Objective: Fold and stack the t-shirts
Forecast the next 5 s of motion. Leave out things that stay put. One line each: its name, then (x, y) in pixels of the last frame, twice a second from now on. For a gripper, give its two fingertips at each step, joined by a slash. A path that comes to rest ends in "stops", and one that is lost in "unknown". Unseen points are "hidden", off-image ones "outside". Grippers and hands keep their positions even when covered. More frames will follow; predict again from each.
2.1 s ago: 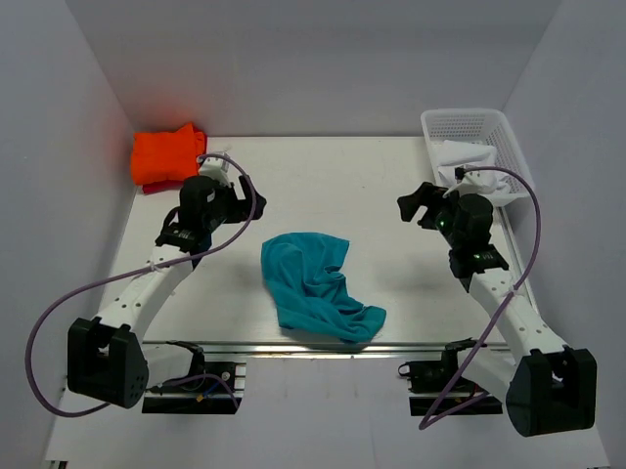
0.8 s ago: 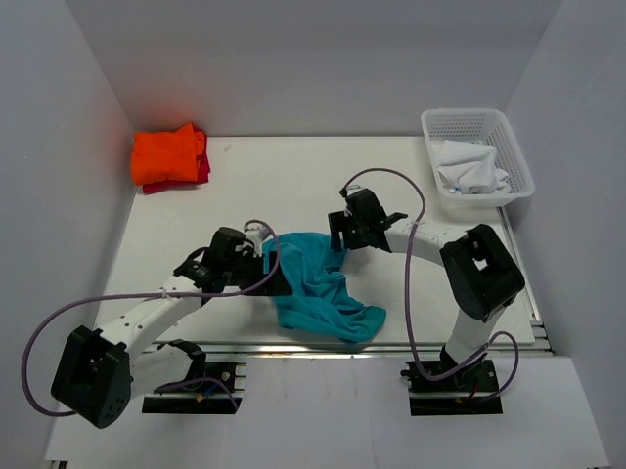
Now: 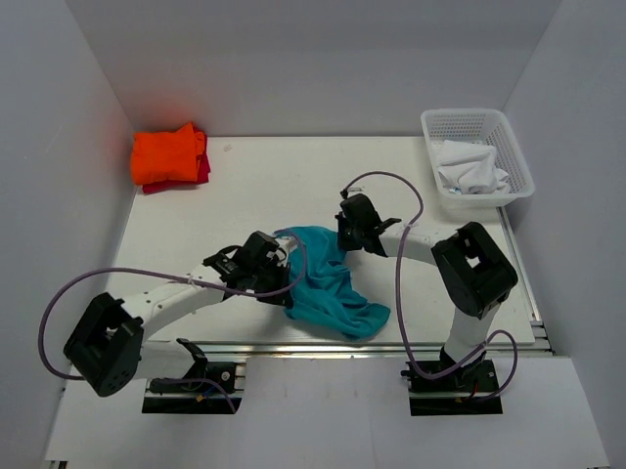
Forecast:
teal t-shirt: (327, 283) (320, 241) (319, 172) (330, 198) (340, 245) (332, 223) stops
robot's left gripper: (292, 304)/(292, 304) (266, 212)/(266, 212) (220, 153)/(220, 153) (220, 154)/(220, 154) (278, 199)/(279, 199) (249, 192)/(278, 193) (207, 249)/(237, 240) (228, 261)/(238, 258) (235, 259)/(235, 259) (235, 255)/(235, 255) (239, 244)/(239, 244)
robot's right gripper: (339, 242)/(339, 242) (386, 183)/(386, 183) (449, 122)/(449, 122) (491, 111)/(491, 111) (407, 161)/(407, 161) (383, 150)/(412, 153) (381, 182)/(410, 186) (389, 222)/(417, 229) (394, 254)/(420, 261) (394, 271)/(415, 277) (397, 261)/(397, 261)

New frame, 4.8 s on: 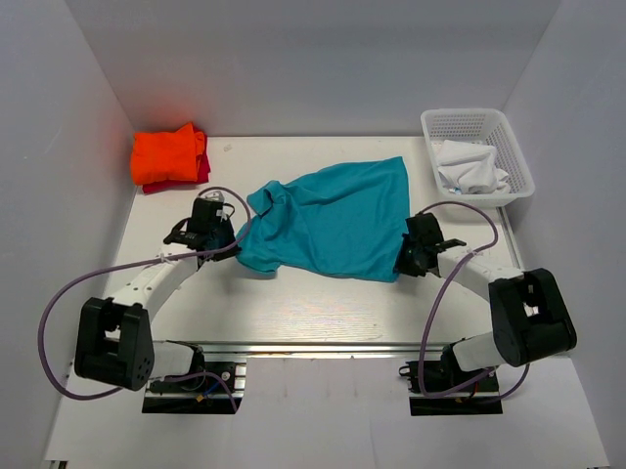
teal t-shirt: (332, 222) (321, 204) (306, 180) (288, 211) (296, 248) (310, 257) (312, 241) (313, 238) (316, 246) stops
robot's left gripper: (238, 250)/(238, 250) (227, 186)/(227, 186) (163, 118)/(163, 118) (86, 116)/(86, 116) (126, 121)/(126, 121) (221, 162)/(221, 162) (240, 158)/(240, 158) (234, 181)/(234, 181) (236, 229)/(236, 229) (229, 260)/(253, 250) (234, 214)/(261, 205)
robot's right gripper: (397, 269)/(397, 269) (408, 195)/(408, 195) (453, 125)/(453, 125) (491, 135)/(491, 135) (464, 152)/(464, 152) (404, 182)/(404, 182) (392, 169)/(392, 169) (398, 167)/(398, 167) (404, 169)/(404, 169) (396, 196)/(420, 198) (385, 183)/(412, 185)

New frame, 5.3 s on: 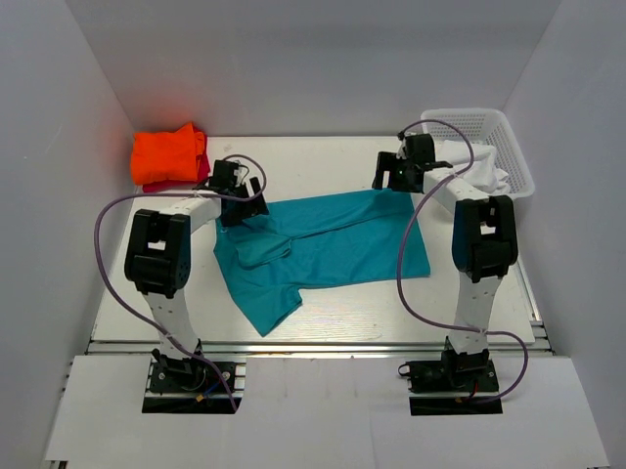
teal t-shirt: (316, 250) (311, 245) (306, 236) (305, 235) (305, 235) (306, 237) (307, 240) (307, 245) stops
robot's left gripper: (241, 222)/(266, 213) (229, 217)/(253, 207) (228, 184)/(252, 174) (221, 220)/(248, 211) (222, 235)/(248, 227) (222, 240)/(248, 232) (220, 237)/(247, 229) (218, 239)/(245, 230) (227, 258)/(253, 247) (229, 319)/(256, 306) (233, 325)/(255, 318)
robot's right gripper: (374, 186)/(399, 188) (382, 191)/(404, 200) (381, 182)/(405, 186) (335, 206)/(357, 201) (277, 232)/(292, 225) (276, 231)/(280, 229) (277, 232)/(277, 232) (283, 240)/(286, 239) (288, 233)/(314, 227) (352, 236)/(380, 239) (370, 236)/(398, 241)

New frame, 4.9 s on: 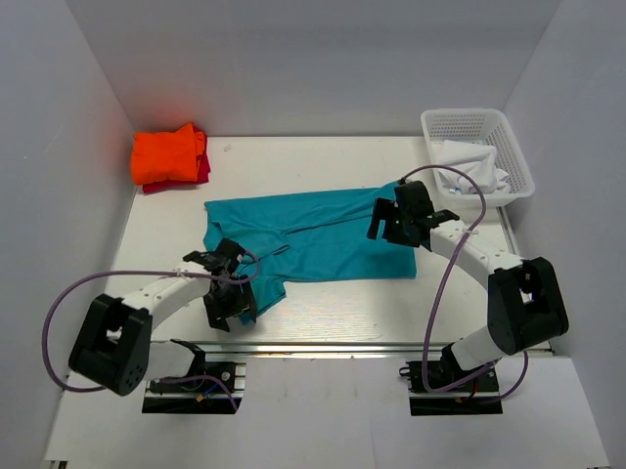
teal t-shirt: (307, 245) (308, 243) (309, 239) (309, 236) (309, 232) (308, 224) (309, 221) (309, 221) (309, 220) (310, 218) (312, 214)
robot's left gripper: (230, 329)/(254, 320) (249, 314)/(249, 314) (254, 298)/(254, 298) (262, 278)/(262, 278) (252, 246)/(252, 246) (236, 230)/(236, 230) (236, 218)/(236, 218) (216, 216)/(241, 201) (225, 211)/(251, 198) (243, 228)/(267, 216) (242, 195)/(266, 184)
robot's right gripper: (368, 235)/(396, 240) (384, 240)/(412, 247) (399, 266)/(420, 272) (408, 270)/(408, 270) (404, 242)/(404, 242) (400, 214)/(400, 214) (397, 199)/(397, 199) (383, 191)/(401, 196) (374, 187)/(401, 193) (358, 190)/(381, 197) (365, 224)/(390, 232)

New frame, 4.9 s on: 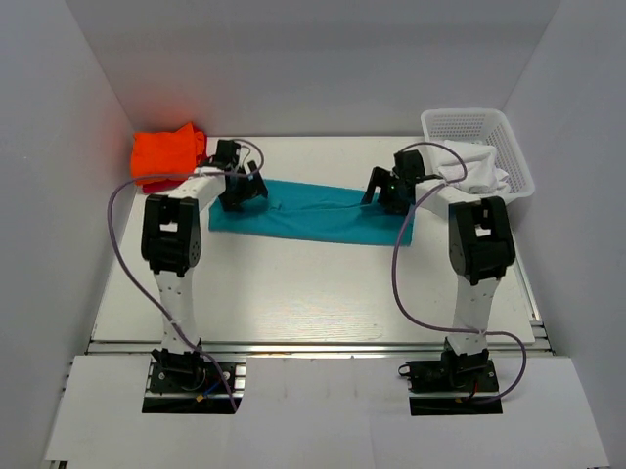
teal t-shirt: (312, 212) (313, 222) (311, 226) (310, 226) (310, 226) (310, 226) (313, 229) (313, 229) (313, 229) (312, 222) (311, 205)
robot's left gripper: (240, 209)/(264, 197) (280, 159)/(301, 151) (302, 155)/(322, 147) (282, 118)/(309, 112) (240, 238)/(268, 230) (225, 266)/(254, 255) (241, 269)/(269, 261) (276, 305)/(298, 307) (283, 309)/(292, 311) (293, 294)/(293, 294) (286, 250)/(286, 250)
robot's right gripper: (363, 203)/(386, 211) (322, 307)/(343, 296) (291, 320)/(304, 299) (310, 289)/(332, 273) (315, 275)/(341, 263) (316, 278)/(341, 266) (317, 277)/(343, 266) (342, 305)/(367, 297) (344, 307)/(359, 303) (345, 298)/(345, 298) (344, 248)/(344, 248)

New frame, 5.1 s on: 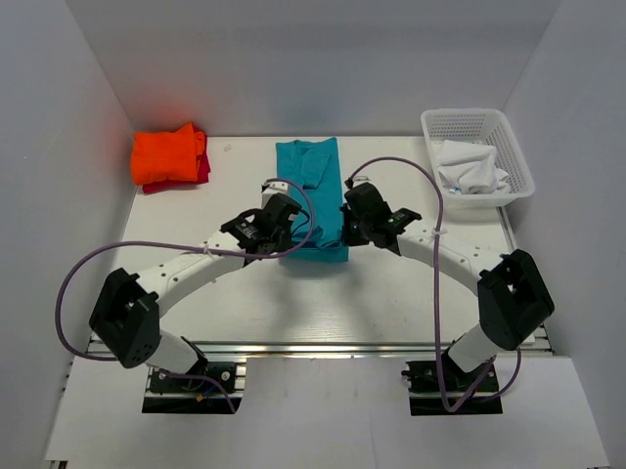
robot's left gripper: (282, 240)/(282, 240) (278, 207)/(278, 207) (276, 195)/(276, 195) (267, 193)/(287, 192) (244, 193)/(273, 188) (229, 241)/(259, 233) (232, 257)/(261, 249) (238, 254)/(267, 247) (255, 243)/(283, 238) (260, 238)/(286, 233) (276, 236)/(289, 233)
robot's right gripper: (344, 238)/(344, 238) (342, 203)/(342, 203) (342, 190)/(342, 190) (328, 190)/(346, 189) (311, 191)/(332, 186) (282, 211)/(300, 205) (277, 181)/(298, 177) (287, 168)/(309, 165) (336, 179)/(362, 180) (333, 229)/(354, 232) (341, 236)/(341, 236)

